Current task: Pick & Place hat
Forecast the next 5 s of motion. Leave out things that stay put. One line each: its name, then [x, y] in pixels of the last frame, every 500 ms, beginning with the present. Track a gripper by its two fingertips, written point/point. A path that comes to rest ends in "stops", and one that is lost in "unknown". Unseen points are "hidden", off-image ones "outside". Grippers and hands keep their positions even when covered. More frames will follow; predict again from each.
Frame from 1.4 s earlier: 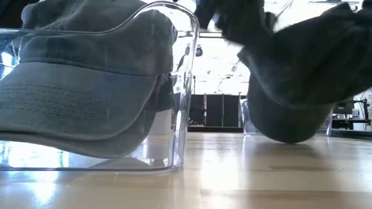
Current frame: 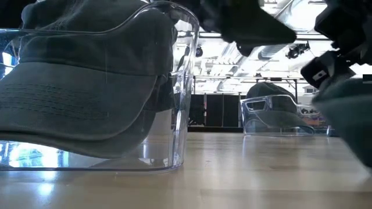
dark green baseball cap: [366, 119] [369, 130] [371, 134] [366, 136] [362, 135] [361, 136] [360, 138] [364, 137] [371, 138] [371, 141] hidden
robot's left gripper: [295, 18]/[295, 15] [312, 65]/[317, 50] [327, 112]/[351, 72] [368, 118]/outside [287, 104]/[307, 101] [257, 101]/[270, 105] [249, 96]/[263, 95] [232, 92]/[244, 91] [218, 99]/[232, 94] [221, 99]/[234, 92] [220, 100]/[234, 92]
robot's right gripper: [364, 64]/[337, 79] [365, 65]/[328, 84] outside/[356, 63] outside outside/[350, 87] [358, 114]/[324, 123] [343, 127]/[312, 132] [371, 143]/[334, 147] outside outside/[339, 123] outside

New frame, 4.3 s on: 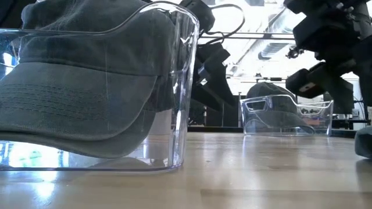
dark green baseball cap: [371, 141] hidden hidden hidden [355, 41] [353, 35] [353, 26] [356, 18] [361, 24] [369, 38] hidden
robot's left gripper: [220, 99]/[233, 93] [221, 100]/[234, 92] [221, 100]/[235, 92] [262, 58]/[271, 37] [310, 63]/[318, 50] outside outside outside outside outside outside
robot's right gripper: [365, 109]/[346, 115] outside outside outside outside outside outside outside outside outside outside

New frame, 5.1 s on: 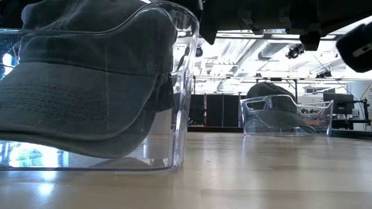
robot's left gripper: outside outside [351, 23]/[352, 23] [328, 31]/[328, 31] [295, 106]/[295, 106] outside [358, 59]/outside outside outside outside outside

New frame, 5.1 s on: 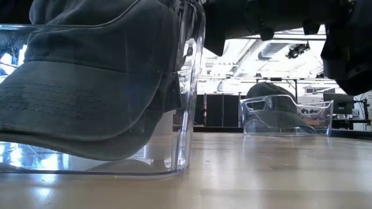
dark green baseball cap: hidden hidden hidden hidden hidden hidden [356, 68] [299, 50] [283, 48] [286, 65] [283, 75]
robot's left gripper: outside outside outside outside outside outside [259, 61]/[263, 58] [230, 82]/[233, 83] [221, 73]/[226, 74] [224, 70]/[228, 71] [224, 70]/[228, 71]
robot's right gripper: outside outside outside outside outside outside outside [308, 13]/[308, 13] [279, 26]/[279, 26] [282, 46]/[282, 46] [279, 64]/[279, 64]

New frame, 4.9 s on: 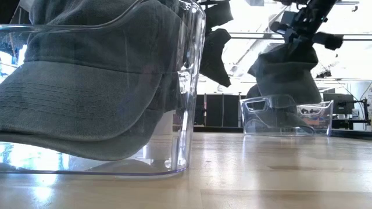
dark green baseball cap: [285, 74] [278, 77] [280, 79] [284, 90] [286, 95] [284, 95] [282, 95] [285, 88] [282, 91] [280, 94] [278, 97]
robot's right gripper: [283, 63]/[283, 63] [274, 58]/[274, 58] [278, 61]/[278, 61] [286, 74]/[285, 74] [285, 84]/[283, 83] [288, 80]/[283, 77] [283, 73]/[282, 74] [287, 59]/[285, 60] [284, 56]/[281, 62] [270, 65]/[272, 64] [274, 60]/[273, 61]

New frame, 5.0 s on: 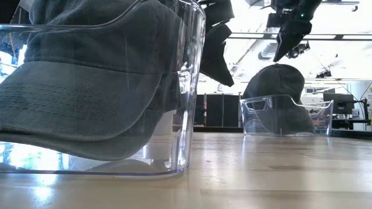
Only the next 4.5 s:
dark green baseball cap: [278, 97] [283, 93] [289, 90] [292, 87] [287, 89] [287, 89] [294, 85] [290, 90] [282, 97] [278, 99]
clear plastic bin holding gray caps: [96, 93] [96, 93] [96, 93] [96, 93] [96, 93] [96, 93] [84, 93] stops
robot's right gripper: [274, 60]/[273, 61] [281, 75]/[275, 77] [297, 65]/[293, 72] [306, 61]/[305, 62] [293, 62]/[289, 71] [311, 66]/[304, 74] [313, 58]/[312, 60] [307, 61]/[305, 64] [283, 78]/[282, 79] [270, 74]/[269, 73]

